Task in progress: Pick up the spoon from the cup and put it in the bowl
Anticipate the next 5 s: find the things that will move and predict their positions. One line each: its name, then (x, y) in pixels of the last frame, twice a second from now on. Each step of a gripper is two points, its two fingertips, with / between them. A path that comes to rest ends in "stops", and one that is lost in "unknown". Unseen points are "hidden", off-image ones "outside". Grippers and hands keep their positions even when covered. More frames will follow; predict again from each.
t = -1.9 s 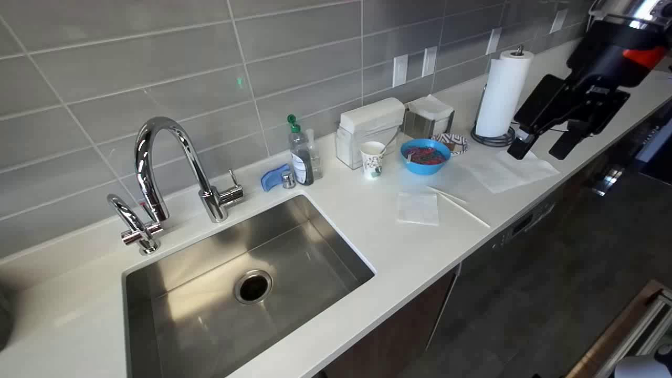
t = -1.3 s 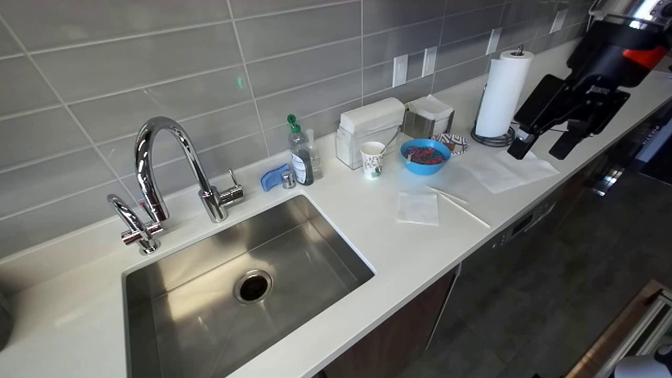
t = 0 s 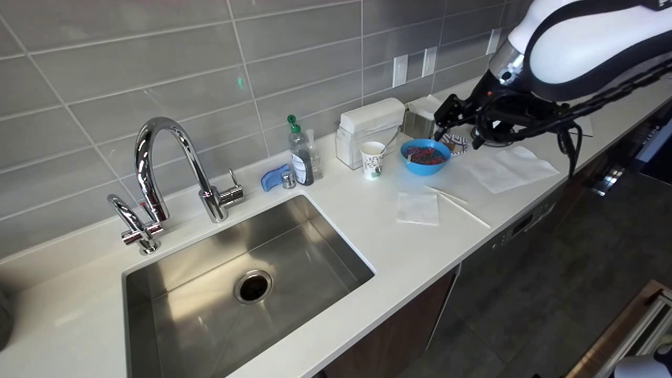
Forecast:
gripper: (474, 146)/(438, 140) (443, 138)/(412, 133) (425, 127)/(397, 121) (420, 127)/(393, 121) (417, 128)/(391, 121) (409, 131)/(387, 126) (401, 133)/(387, 130) (400, 133)/(386, 130) (395, 133)/(385, 130) (390, 133)/(384, 131) (386, 131)/(386, 131)

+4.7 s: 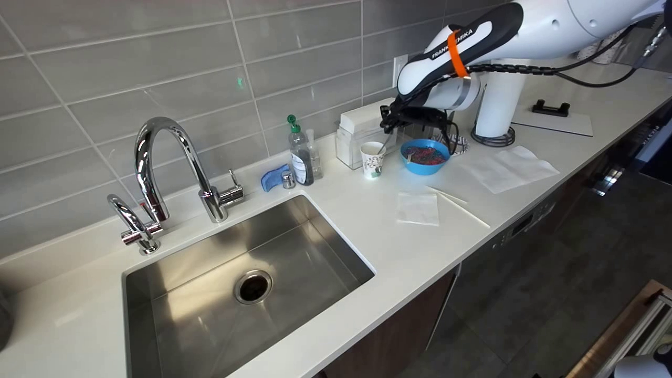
gripper: (387, 132)/(386, 131) (386, 131)/(386, 131) (395, 122)/(384, 120) (417, 121)/(391, 115) (413, 133)/(390, 127) (409, 139)/(394, 134) (403, 140)/(390, 134) (397, 138)/(388, 133) (398, 139)/(387, 134) (397, 137)/(387, 133) (393, 137)/(390, 136)

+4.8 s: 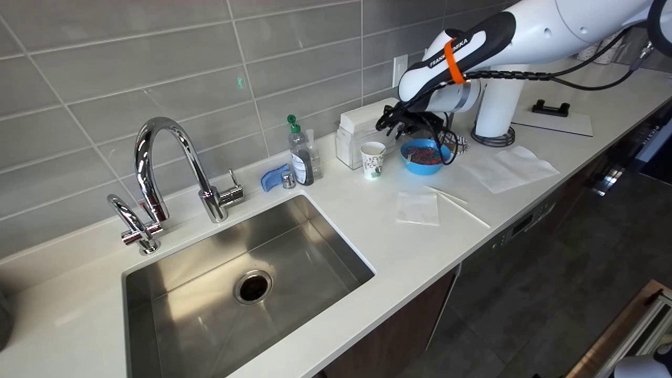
metal spoon: (382, 149) (381, 147) (380, 146) (379, 143) (378, 136) (379, 132) (383, 124) (397, 111) (430, 108) (443, 110) (449, 114)
gripper: (396, 137)/(388, 134) (391, 136)/(390, 136) (390, 134)/(389, 134) (391, 126)/(390, 126) (391, 115)/(390, 115) (392, 110)/(390, 110) (398, 102)/(396, 101) (414, 95)/(413, 94) (451, 92)/(450, 91) (469, 98)/(468, 96) (471, 104)/(470, 102)

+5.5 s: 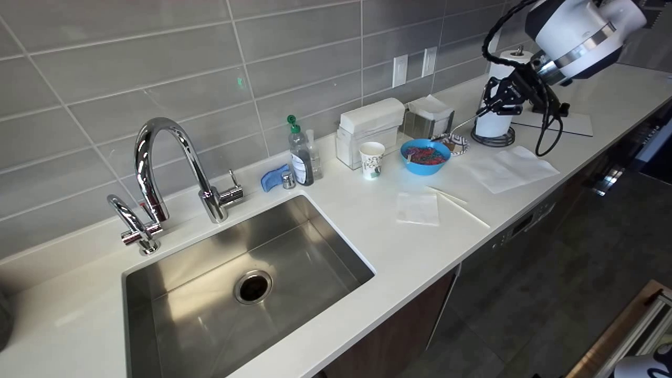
metal spoon: (459, 126) (457, 129) (456, 133) (454, 137) (451, 142) (445, 145) (441, 146) (443, 148) (444, 153) stops
gripper: (479, 116)/(478, 115) (478, 122)/(477, 121) (472, 127)/(471, 126) (469, 132)/(468, 131) (469, 135)/(468, 135) (462, 137)/(461, 136) (458, 139)/(457, 139) (459, 142)/(458, 141) (465, 155)/(460, 151) (475, 166)/(458, 153) (475, 161)/(454, 145)

